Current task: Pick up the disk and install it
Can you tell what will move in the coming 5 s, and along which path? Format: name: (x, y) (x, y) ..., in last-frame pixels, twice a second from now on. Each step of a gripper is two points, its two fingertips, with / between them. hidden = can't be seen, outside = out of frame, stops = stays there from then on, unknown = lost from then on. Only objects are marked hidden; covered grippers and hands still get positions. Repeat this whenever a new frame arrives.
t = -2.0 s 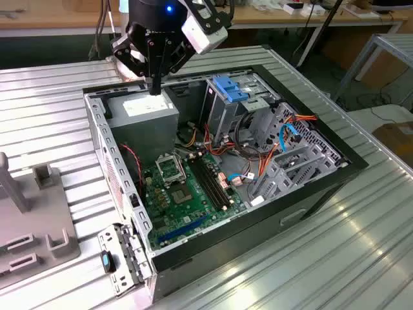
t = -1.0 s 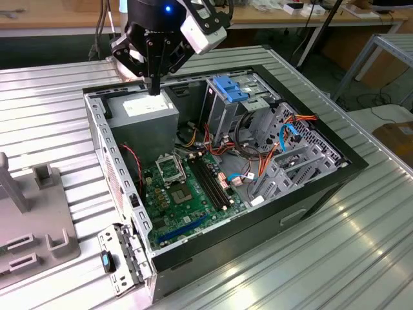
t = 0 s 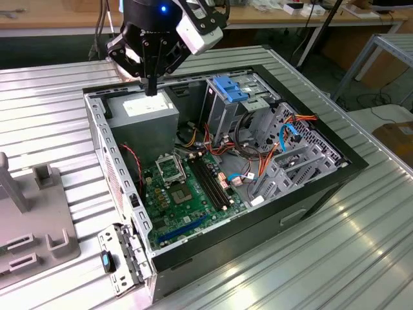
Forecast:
gripper: (153, 93)/(152, 93) (150, 94)/(150, 94) (148, 94)/(147, 94) (145, 95)/(145, 95) (138, 96)/(138, 96) (131, 97)/(131, 97) (124, 98)/(124, 98) (117, 99)/(117, 99) (109, 101)/(108, 101) (102, 102)/(101, 102) (94, 103)/(93, 103)

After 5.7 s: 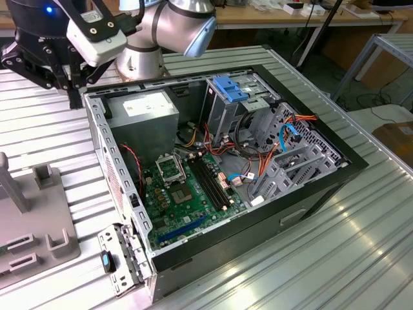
gripper: (80, 106)/(80, 106) (72, 107)/(71, 107) (61, 109)/(61, 109) (49, 111)/(48, 111) (40, 113)/(40, 113) (33, 114)/(33, 114) (17, 117)/(17, 117) (9, 118)/(8, 118) (8, 118)/(7, 118) (8, 118)/(7, 118) (4, 119)/(3, 119)

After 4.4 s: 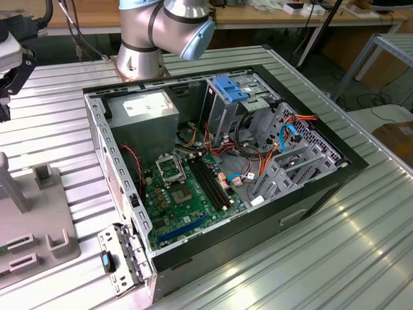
gripper: (8, 118)/(7, 118) (6, 119)/(6, 119) outside outside outside outside outside outside outside outside outside

